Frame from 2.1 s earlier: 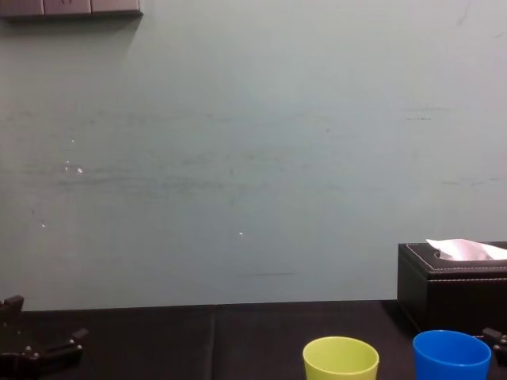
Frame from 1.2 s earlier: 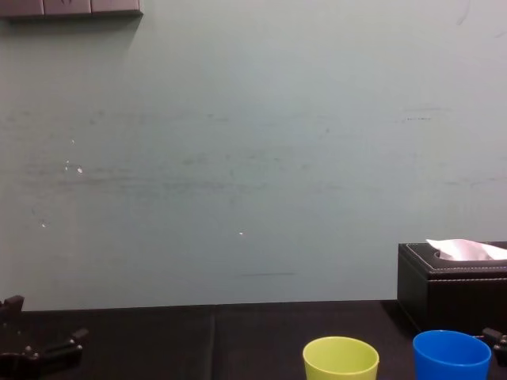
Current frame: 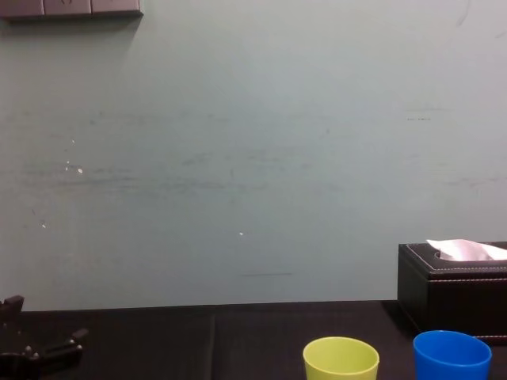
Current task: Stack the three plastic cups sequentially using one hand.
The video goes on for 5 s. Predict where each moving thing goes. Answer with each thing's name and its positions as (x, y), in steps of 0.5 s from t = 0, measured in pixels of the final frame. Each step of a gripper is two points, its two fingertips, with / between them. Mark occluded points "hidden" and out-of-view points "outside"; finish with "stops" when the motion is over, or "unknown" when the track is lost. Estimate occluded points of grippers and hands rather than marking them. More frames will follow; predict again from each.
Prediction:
blue plastic cup: (451, 377) (451, 377) (451, 377) (451, 377) (451, 377) (451, 377) (451, 377) (451, 376) (451, 367) (439, 319) (396, 263)
right gripper: outside outside outside outside (450, 378)/(496, 365) (417, 378)/(468, 345) (413, 371)/(462, 338) (415, 370)/(457, 341) (417, 361)/(454, 335) (404, 309)/(442, 286) (363, 246)/(402, 230)

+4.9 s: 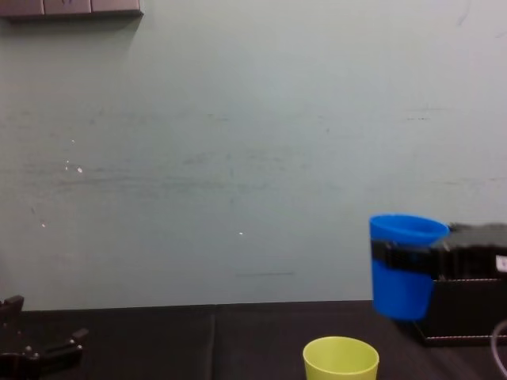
blue plastic cup: (406, 266) (355, 252) (347, 285) (346, 305) (345, 317) (344, 328) (342, 338) (341, 347) (341, 373) stops
right gripper: (373, 249)/(412, 234) (322, 235)/(364, 218) (313, 270)/(356, 247) (312, 293)/(354, 267) (312, 306)/(352, 279) (311, 320)/(351, 291) (309, 331)/(349, 301) (308, 335)/(350, 304) (304, 336)/(358, 301) (329, 323)/(385, 290) (366, 307)/(424, 275)

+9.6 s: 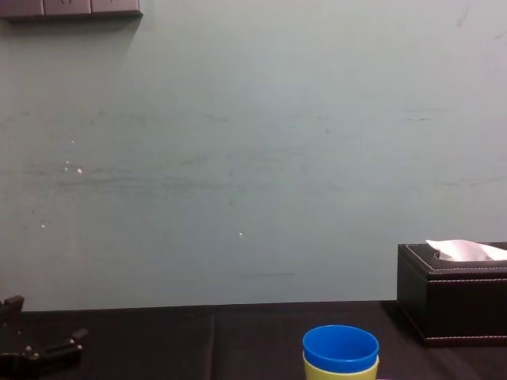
purple plastic cup: (386, 378) (386, 378) (391, 378) (397, 341) (376, 274) (345, 267) (336, 278) (333, 293) (334, 311) (336, 329) (338, 339)
right gripper: outside outside outside (369, 333)/(406, 310) (349, 255)/(386, 234) (318, 250)/(355, 228) (309, 262)/(345, 240) (306, 280)/(341, 256) (307, 300)/(342, 274) (308, 319)/(344, 291) (312, 331)/(347, 302)

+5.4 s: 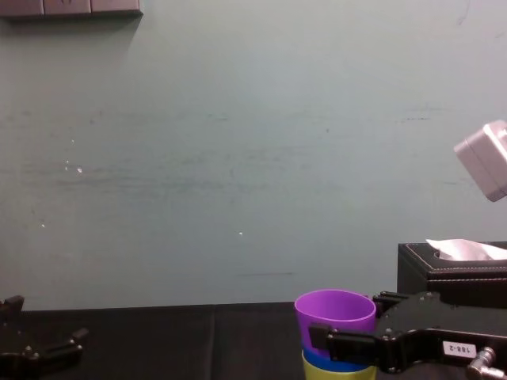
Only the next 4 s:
purple plastic cup: (337, 342) (339, 353) (340, 361) stops
right gripper: (311, 335)/(345, 305) (308, 336)/(351, 302) (307, 337)/(355, 300) (327, 306)/(380, 274) (375, 307)/(441, 282) (389, 326)/(453, 298) stops

